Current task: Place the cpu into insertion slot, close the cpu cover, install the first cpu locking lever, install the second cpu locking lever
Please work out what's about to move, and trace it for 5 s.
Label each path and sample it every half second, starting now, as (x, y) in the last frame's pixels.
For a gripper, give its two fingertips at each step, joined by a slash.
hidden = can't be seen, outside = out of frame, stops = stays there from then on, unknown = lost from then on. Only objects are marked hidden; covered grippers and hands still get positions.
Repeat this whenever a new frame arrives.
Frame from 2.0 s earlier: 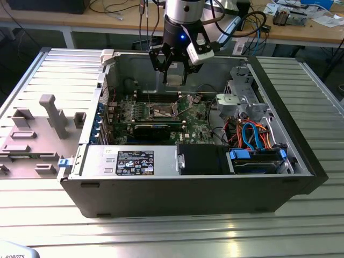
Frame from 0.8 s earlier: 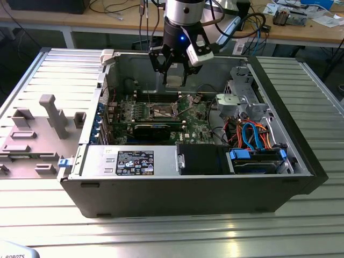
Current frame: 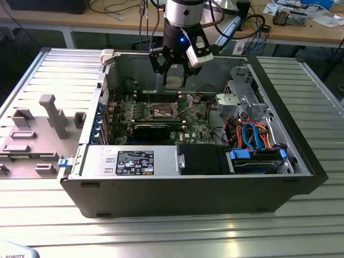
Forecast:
silver square CPU: (174, 82) (174, 83) (174, 83) (174, 83) (174, 84) (174, 84) (173, 85) (172, 86) (171, 87) stops
gripper: (182, 86)/(166, 85) (182, 86)/(166, 85) (182, 87)/(166, 86) (182, 87)/(166, 86) (182, 87)/(166, 86) (182, 87)/(166, 87) (181, 88)/(165, 87) (180, 89)/(164, 88) (179, 90)/(163, 89) stops

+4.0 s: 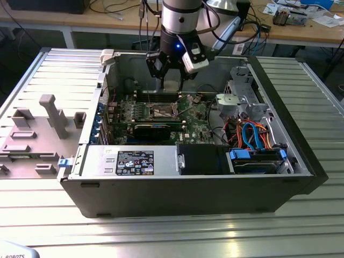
silver square CPU: (171, 87) (171, 88) (171, 89) (171, 90) (170, 91) (170, 91) (170, 92) (169, 94) (167, 95) stops
gripper: (179, 90)/(163, 89) (179, 91)/(163, 90) (178, 92)/(163, 92) (178, 93)/(163, 92) (178, 94)/(163, 93) (178, 94)/(162, 94) (177, 95)/(162, 95) (176, 96)/(161, 96) (175, 98)/(159, 98) stops

